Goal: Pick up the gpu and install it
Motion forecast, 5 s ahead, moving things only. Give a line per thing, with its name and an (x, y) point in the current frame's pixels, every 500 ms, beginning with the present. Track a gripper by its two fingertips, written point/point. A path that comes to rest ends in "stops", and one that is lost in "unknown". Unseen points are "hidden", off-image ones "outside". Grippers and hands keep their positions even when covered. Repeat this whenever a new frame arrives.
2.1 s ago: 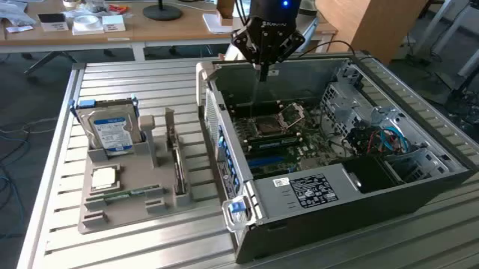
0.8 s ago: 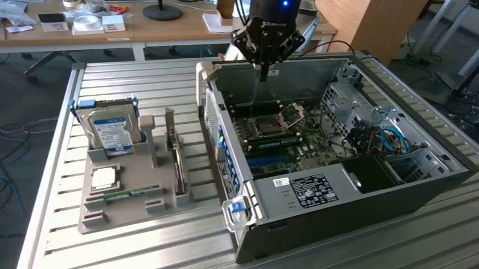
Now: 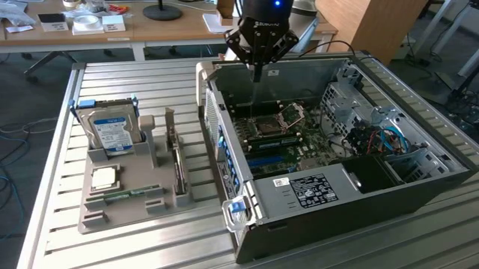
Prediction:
gripper: (254, 80)/(254, 80) (247, 80)/(247, 80) (239, 81)/(238, 81) (230, 82)/(229, 82) (220, 82)/(220, 82) (211, 82)/(210, 82) (201, 82)/(201, 82) (191, 83)/(191, 83) (181, 83)/(181, 83) (175, 84)/(175, 84) (173, 84)/(172, 84)

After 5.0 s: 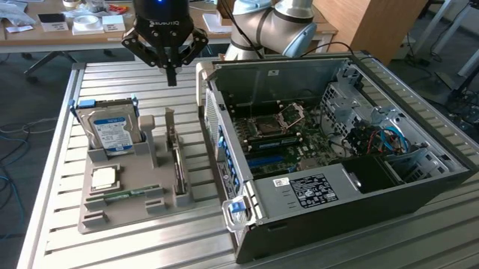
gripper: (173, 84)/(172, 84) (173, 84)/(172, 84) (172, 84)/(172, 84) (173, 87)/(172, 87) (173, 92)/(172, 92) (172, 96)/(172, 96) (172, 100)/(172, 100) (172, 105)/(172, 105) (171, 107)/(171, 107) (169, 110)/(169, 110) (167, 113)/(167, 113)

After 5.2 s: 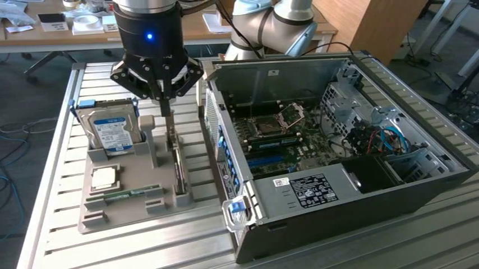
gripper: (167, 114)/(167, 114) (167, 117)/(167, 117) (167, 118)/(167, 118) (168, 118)/(167, 118) (169, 118)/(168, 118) (169, 118)/(169, 118) (169, 119)/(169, 119) (169, 119)/(169, 119) (169, 119)/(169, 119) (173, 118)/(164, 119) (177, 118)/(161, 119)

